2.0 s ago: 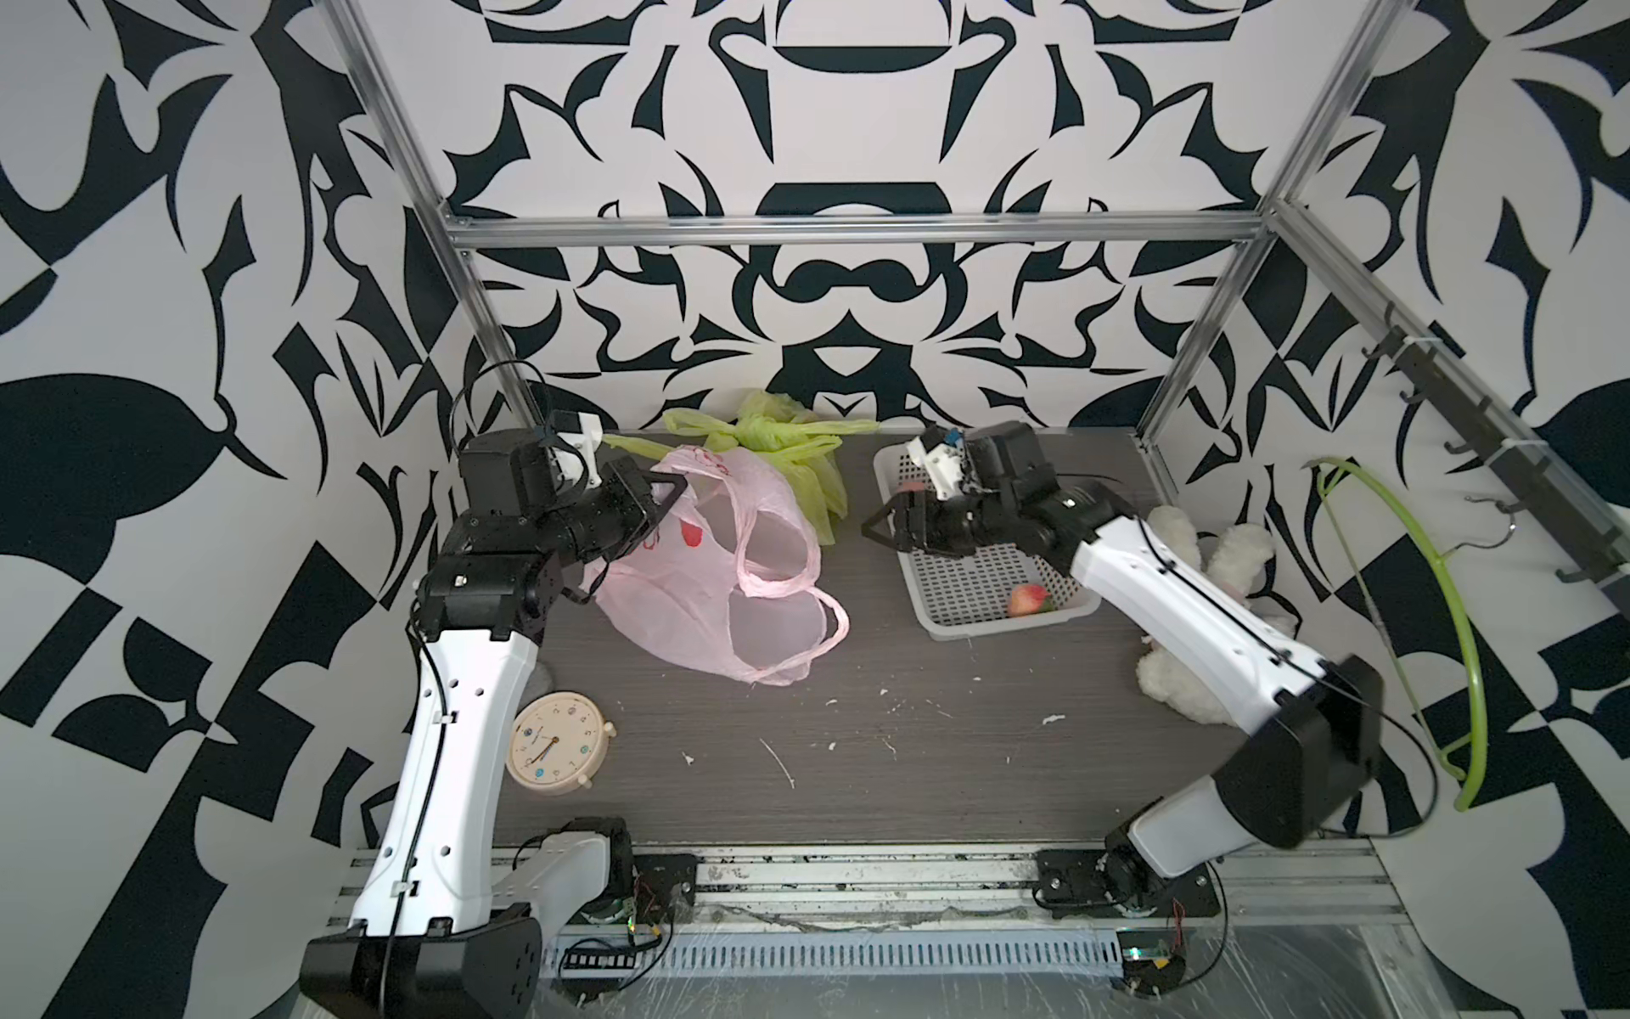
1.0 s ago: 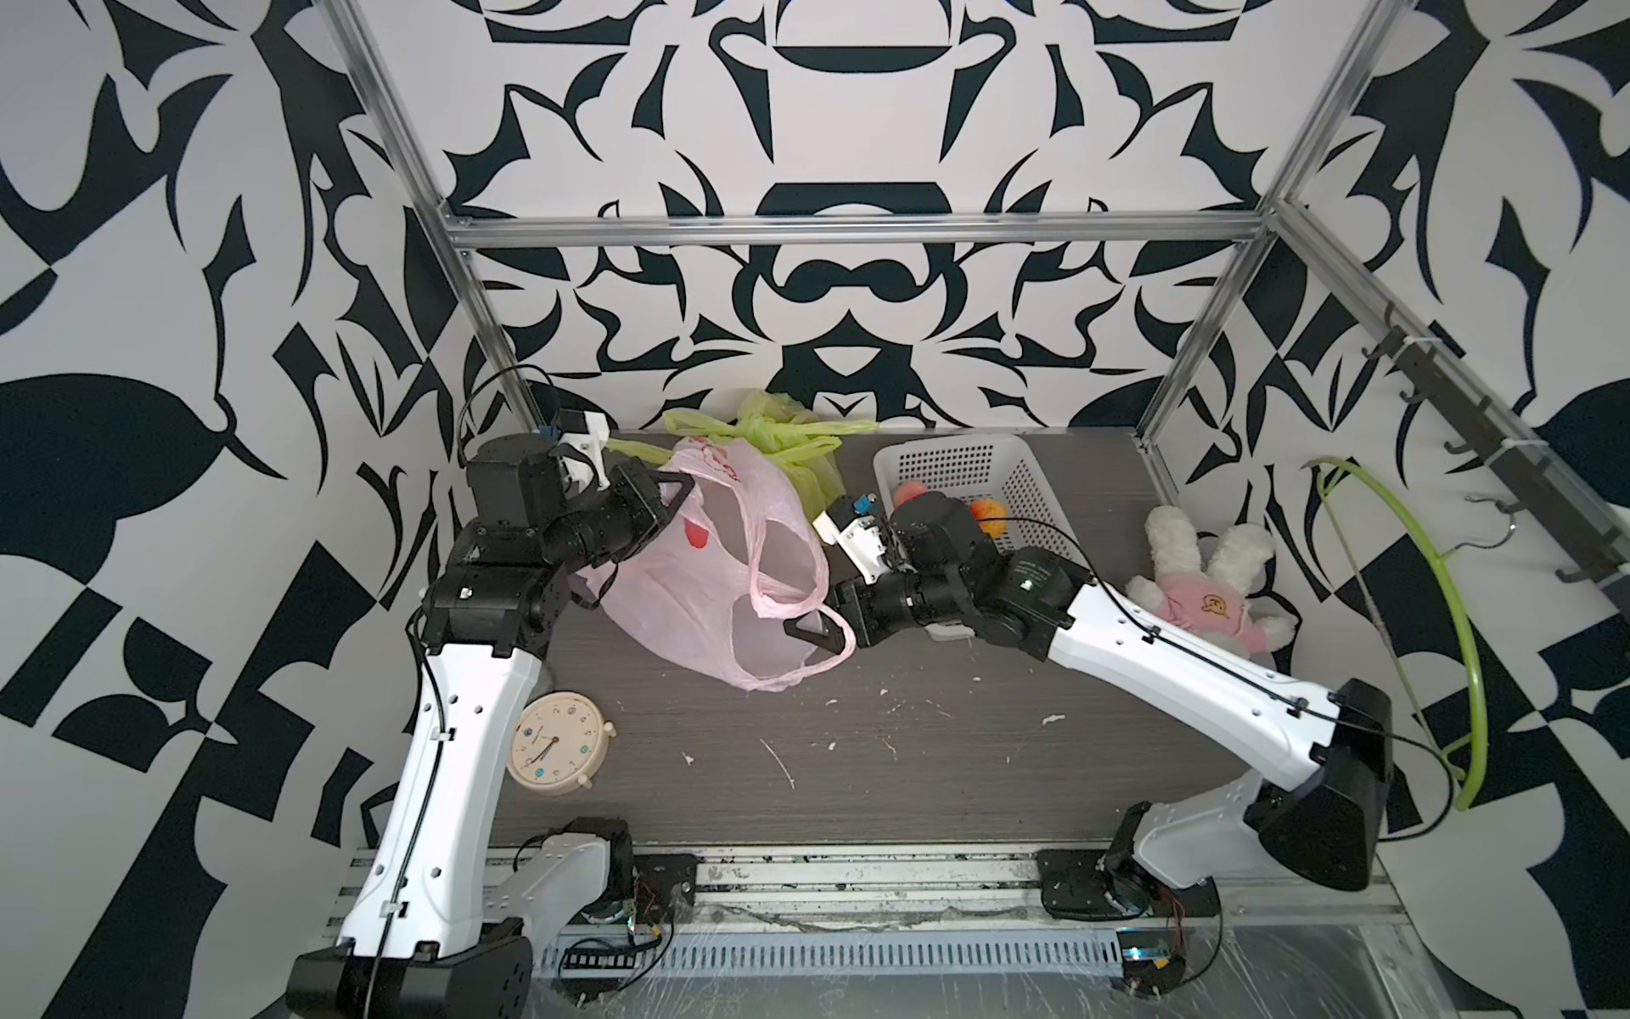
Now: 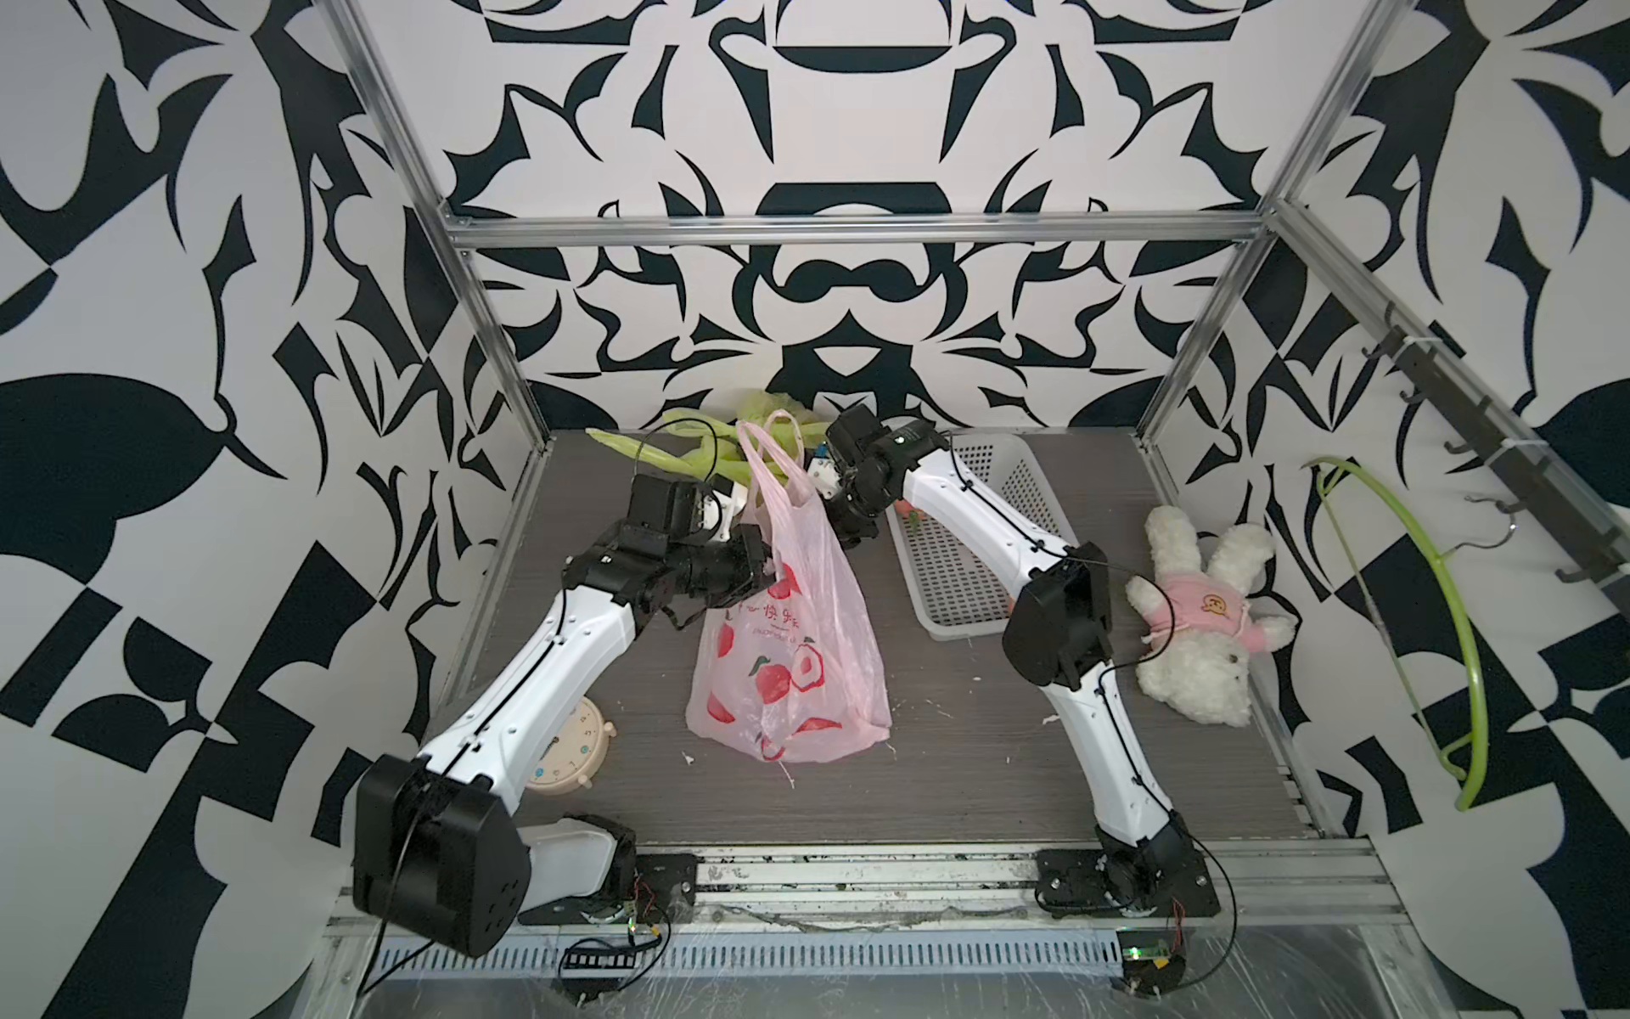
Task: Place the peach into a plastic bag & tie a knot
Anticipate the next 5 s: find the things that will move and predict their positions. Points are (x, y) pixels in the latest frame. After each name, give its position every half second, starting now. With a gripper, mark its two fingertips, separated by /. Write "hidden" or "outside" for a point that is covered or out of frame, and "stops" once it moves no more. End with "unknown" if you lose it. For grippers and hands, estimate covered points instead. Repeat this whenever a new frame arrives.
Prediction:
orange-red peach: hidden hidden (986, 517) (986, 517) (982, 521) (970, 490) (890, 458) (835, 525) hidden hidden hidden
left gripper: (774, 571)/(774, 576) (782, 553)/(782, 558) (789, 543)/(789, 548) stops
right gripper: (835, 527)/(846, 540) (886, 513)/(895, 529) (956, 508)/(955, 526) (977, 507)/(989, 529) (968, 511)/(993, 528) (953, 476)/(976, 498) (876, 439)/(887, 462) (819, 511)/(836, 525) (848, 508)/(855, 522) (899, 504)/(930, 515) (899, 492)/(932, 504)

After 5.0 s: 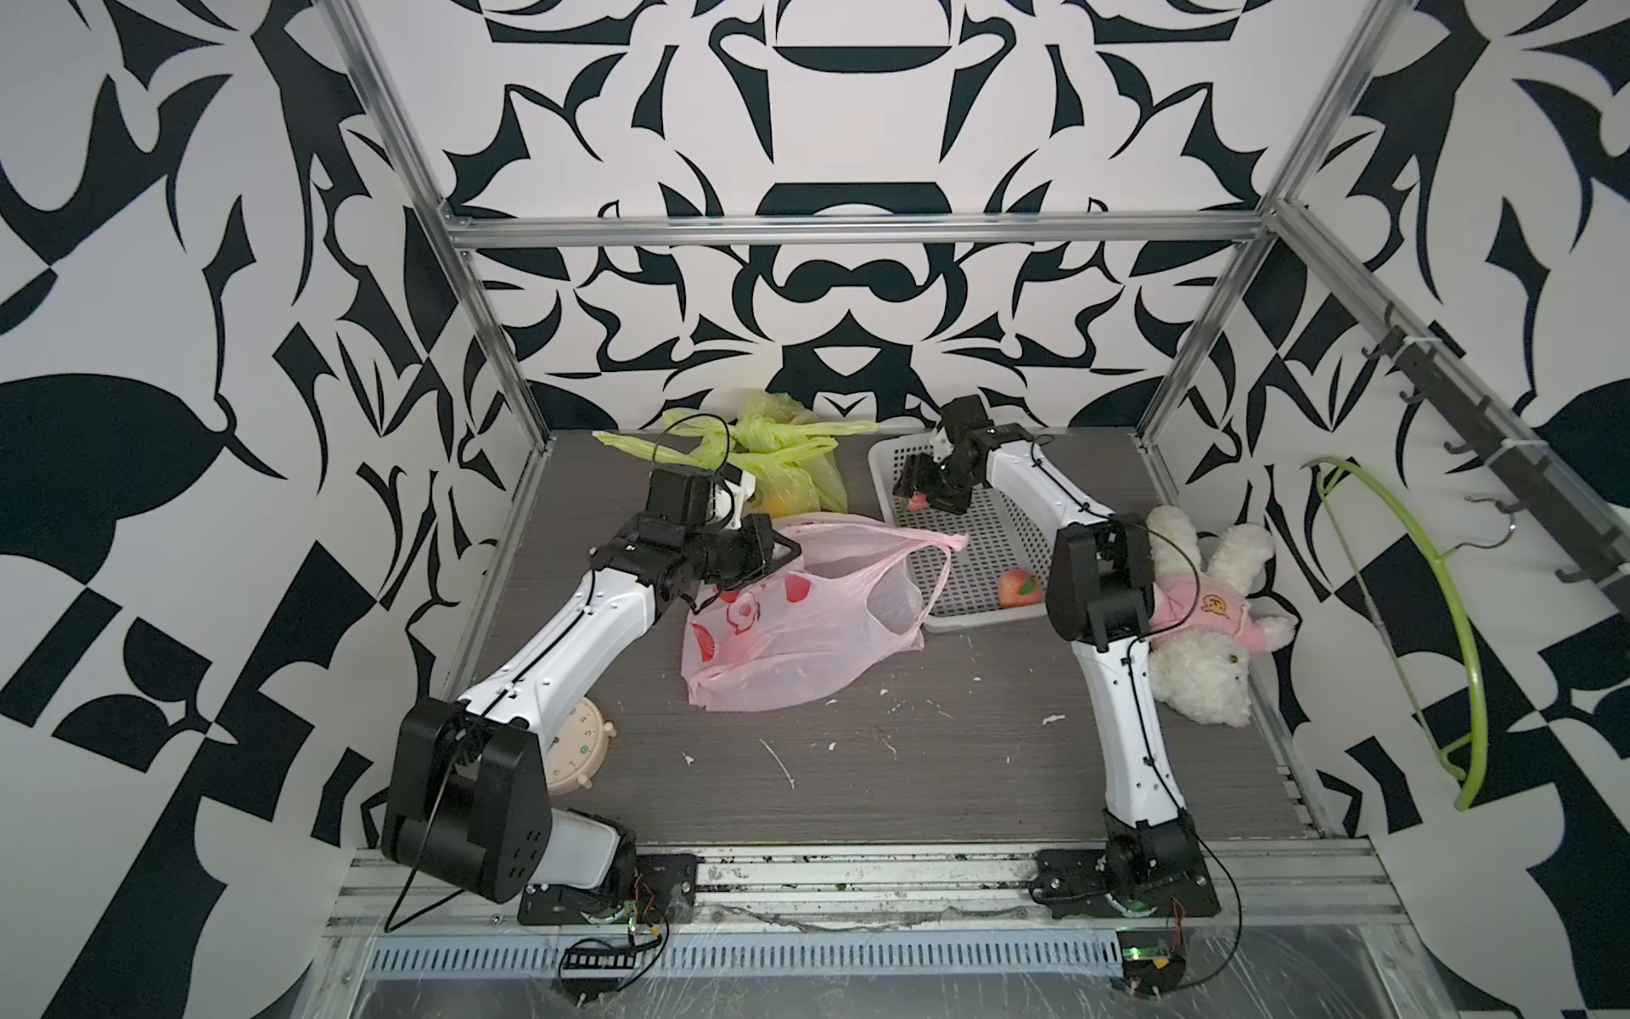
pink peach: (917, 494) (927, 476) (860, 524) hidden hidden hidden hidden hidden hidden hidden hidden
pink peach: (1016, 588) (1019, 588) (1019, 588) (1019, 588) (1019, 588) (1017, 588) (1012, 588) (942, 542) (872, 534) hidden hidden
right gripper: (899, 492)/(932, 504) (912, 474)/(932, 489) (851, 527)/(858, 545) (832, 552)/(835, 568) (957, 540)/(957, 560) (1001, 559)/(1024, 575) (987, 587)/(1027, 594) (919, 530)/(947, 547) (847, 517)/(868, 539) (824, 554)/(838, 572) (890, 607)/(897, 629)

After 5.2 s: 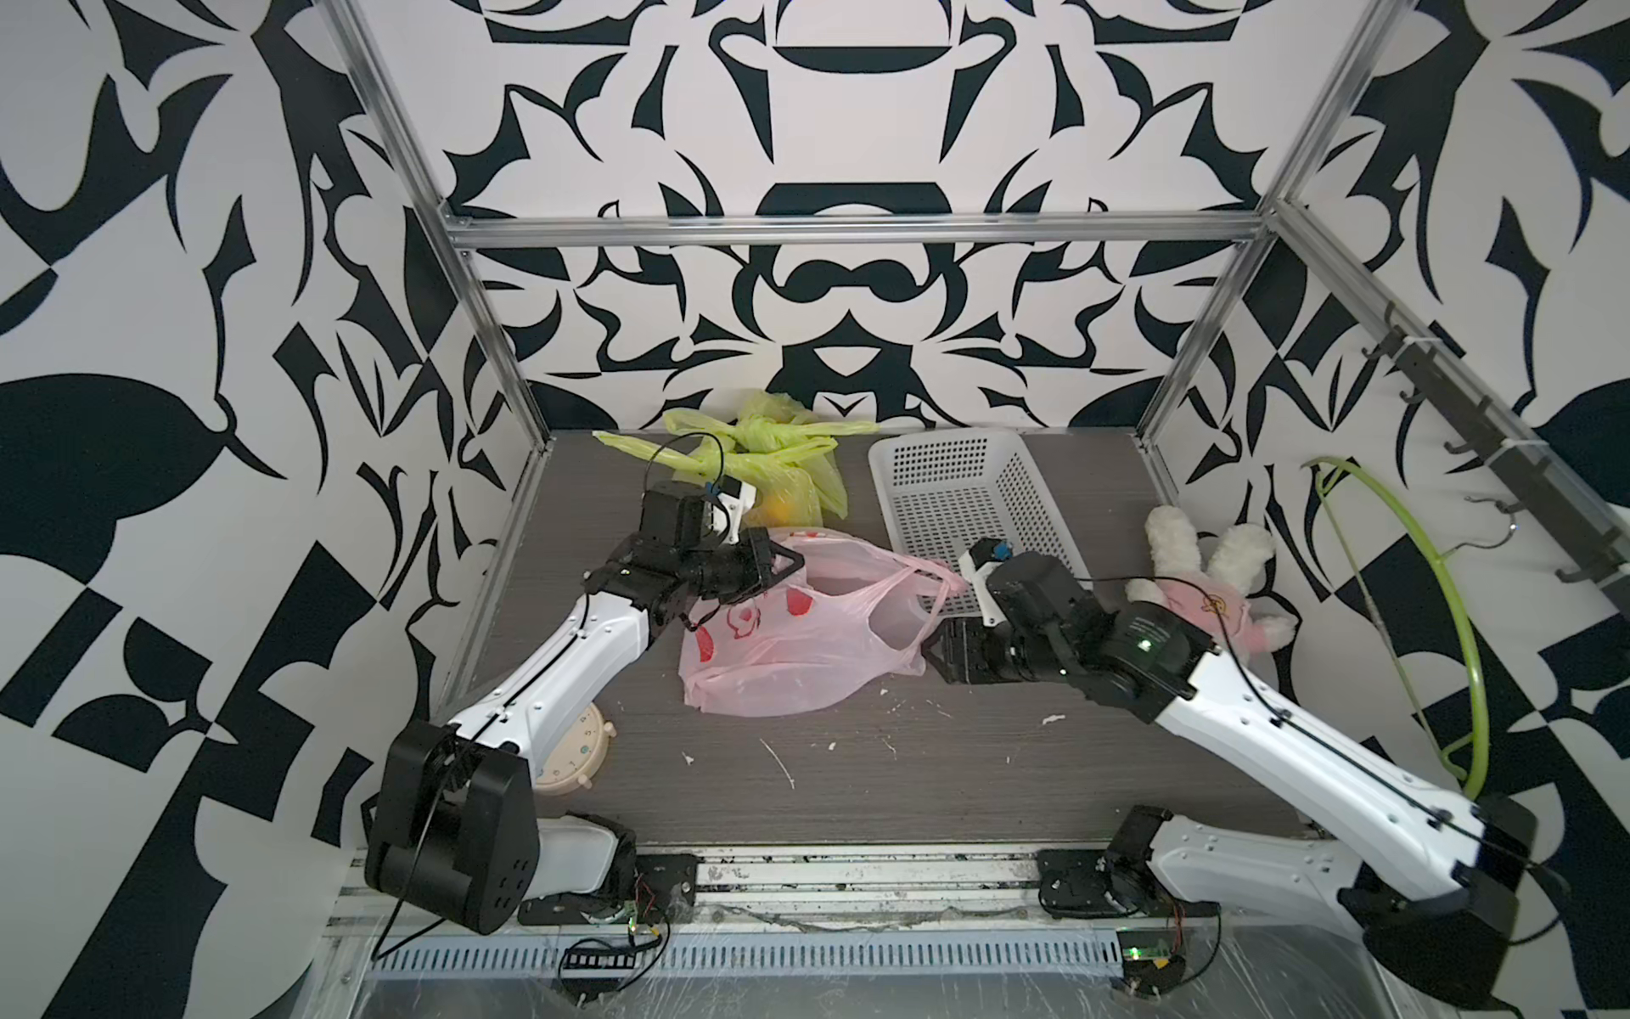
pink plastic bag: (807, 624) (801, 623) (783, 615) (771, 608) (785, 606) (775, 603) (768, 600) (778, 592) (777, 593) (779, 594) (823, 635)
left gripper: (805, 558)/(805, 563) (805, 557)/(805, 562) (796, 545)/(795, 554) (766, 513)/(761, 535) (784, 548)/(777, 567) (780, 549)/(778, 560) (777, 549)/(779, 554) (777, 543)/(779, 548) (779, 545)/(782, 550) (784, 550)/(786, 555) (813, 548)/(814, 555)
right gripper: (925, 645)/(932, 670) (900, 592)/(906, 607) (873, 547)/(873, 552) (822, 516)/(822, 521) (793, 519)/(794, 525) (821, 515)/(827, 528) (854, 517)/(866, 539) (909, 544)/(929, 583) (908, 515)/(917, 538) (907, 492)/(910, 499) (845, 522)/(845, 527)

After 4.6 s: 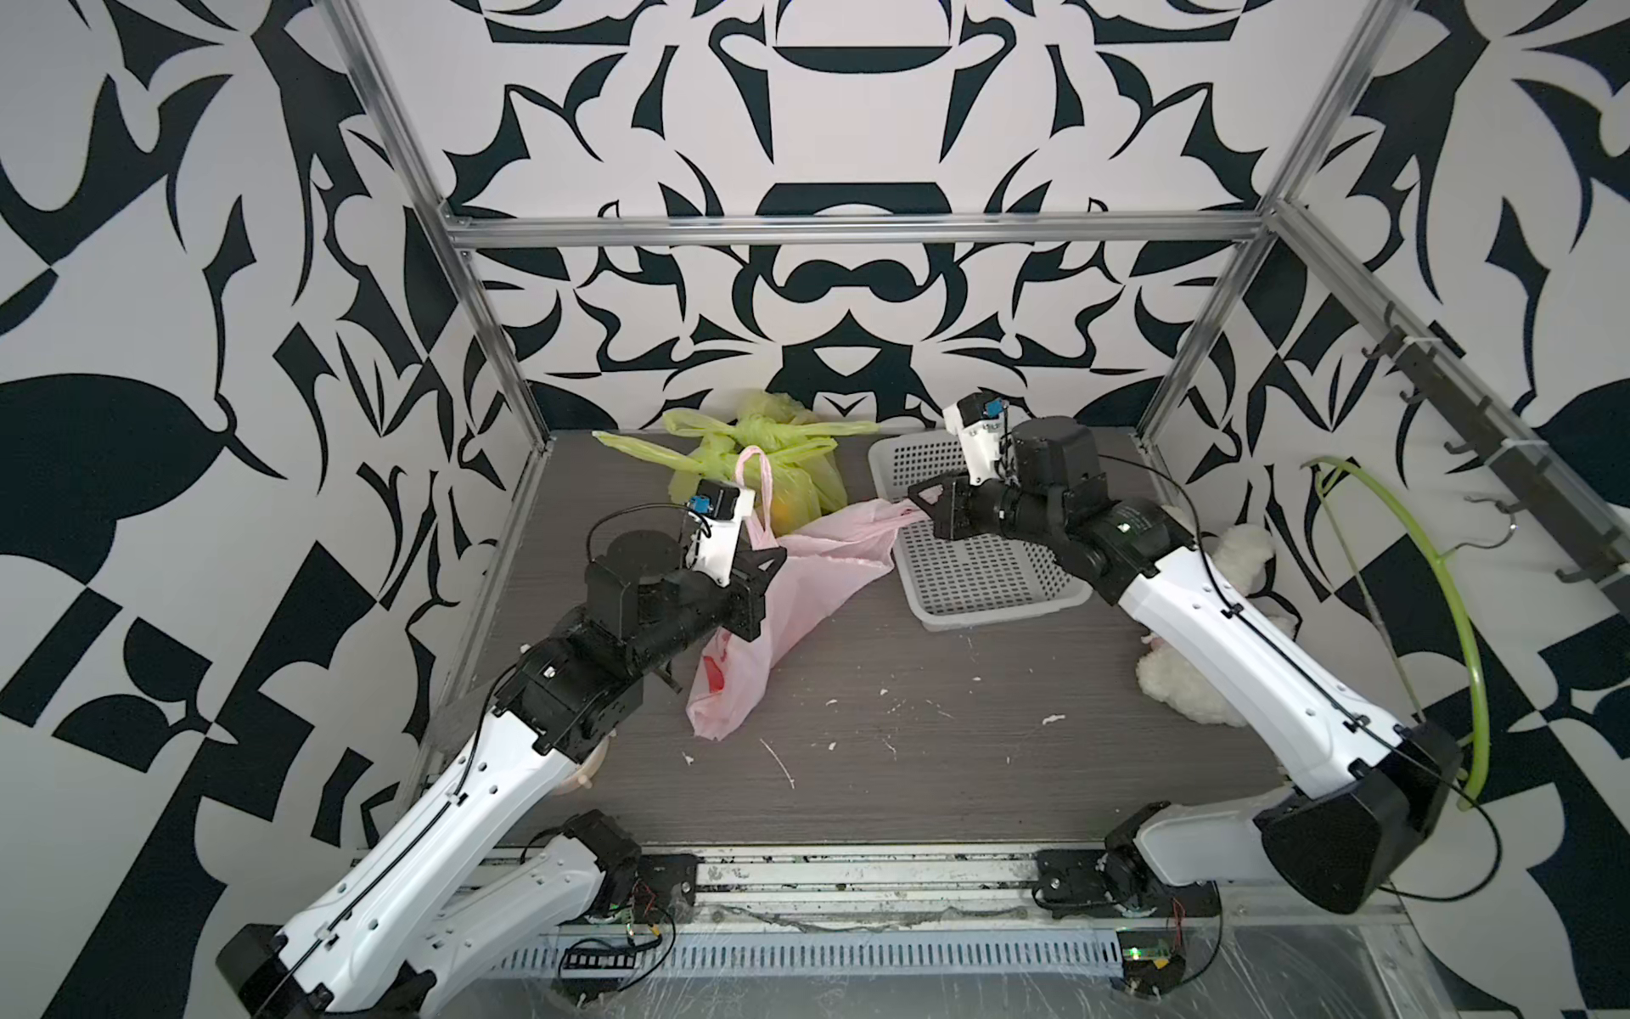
pink plastic bag: (779, 594) (830, 642) (818, 680) (820, 673) (826, 663) (830, 665) (829, 668) stops
left gripper: (785, 550)/(787, 555) (818, 548)/(818, 555) (807, 560)/(805, 599) (821, 570)/(821, 597) (847, 586)/(847, 591) stops
right gripper: (907, 489)/(909, 494) (835, 527)/(835, 532) (791, 539)/(791, 545) (806, 536)/(806, 541) (842, 530)/(842, 535) (865, 515)/(865, 520) (836, 516)/(836, 521) (865, 497)/(865, 504) (853, 485)/(854, 495) stops

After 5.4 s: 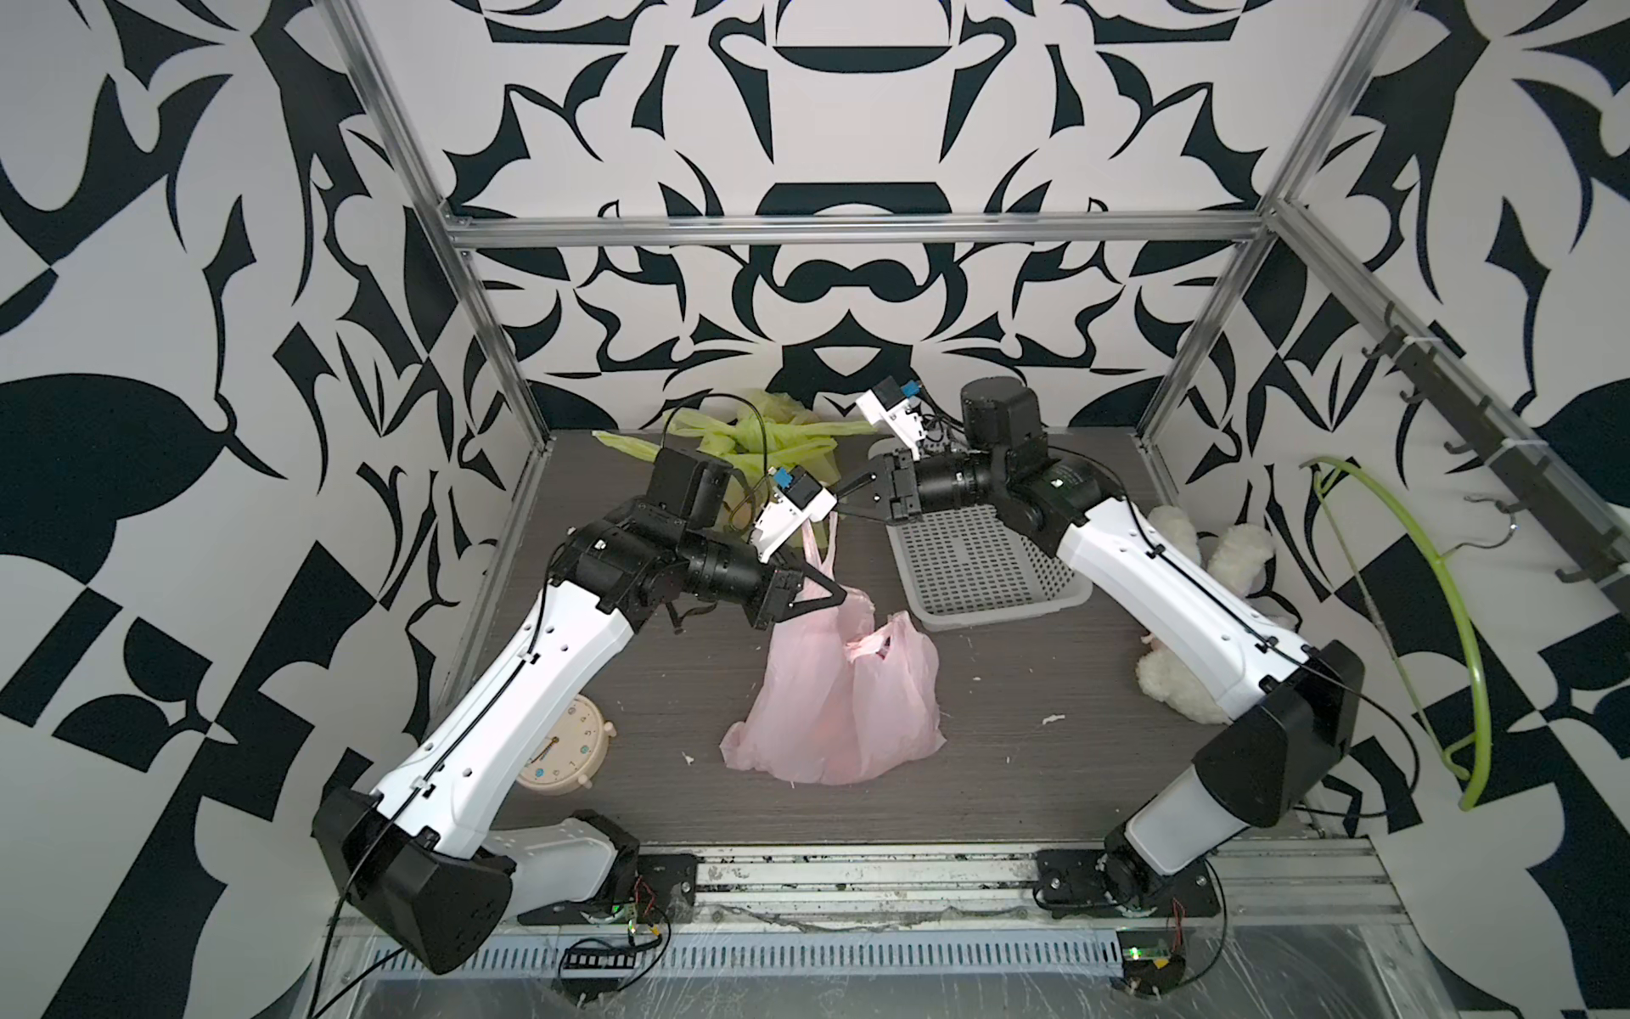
pink plastic bag: (833, 680) (831, 680) (830, 665) (831, 659) stops
left gripper: (843, 594)/(843, 601) (847, 589)/(847, 597) (828, 564)/(830, 570) (813, 543)/(816, 548) (805, 535)/(808, 540) (799, 525)/(802, 531) (796, 518)/(799, 525) (804, 521)/(805, 527) (830, 544)/(830, 550) (844, 561)/(844, 568) (851, 566)/(851, 574)
right gripper: (828, 497)/(828, 507) (821, 486)/(823, 493) (800, 482)/(801, 489) (797, 473)/(797, 481) (816, 468)/(816, 477) (846, 495)/(847, 509) (807, 555)/(813, 567) (804, 561)/(808, 570) (812, 524)/(814, 531) (812, 503)/(812, 510) (805, 504)/(805, 512)

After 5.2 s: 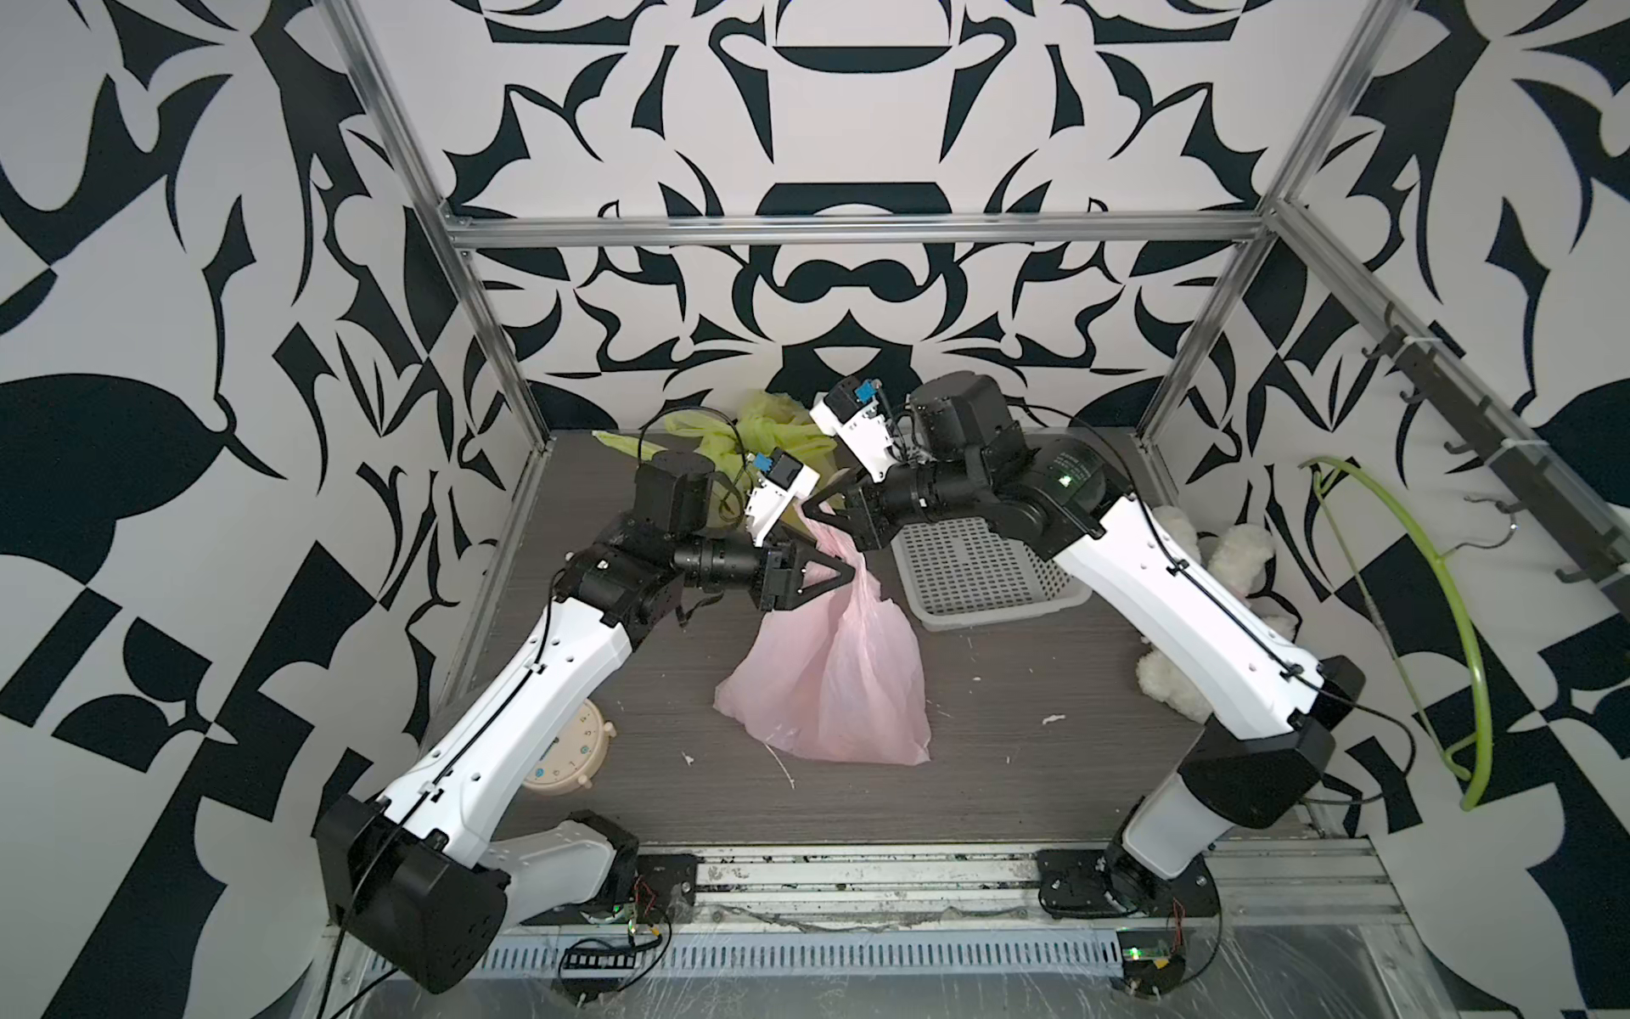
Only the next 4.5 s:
left gripper: (853, 568)/(853, 576) (853, 564)/(853, 571) (853, 560)/(853, 566) (853, 559)/(853, 565) (853, 560)/(853, 568) (849, 556)/(849, 563) (822, 540)/(824, 555) (796, 536)/(800, 563) (813, 551)/(811, 566) (823, 560)/(818, 568)
right gripper: (802, 504)/(802, 512) (824, 484)/(826, 494) (845, 463)/(849, 477) (848, 459)/(853, 473) (832, 473)/(836, 485) (847, 482)/(847, 489) (829, 532)/(829, 539) (800, 570)/(800, 576) stops

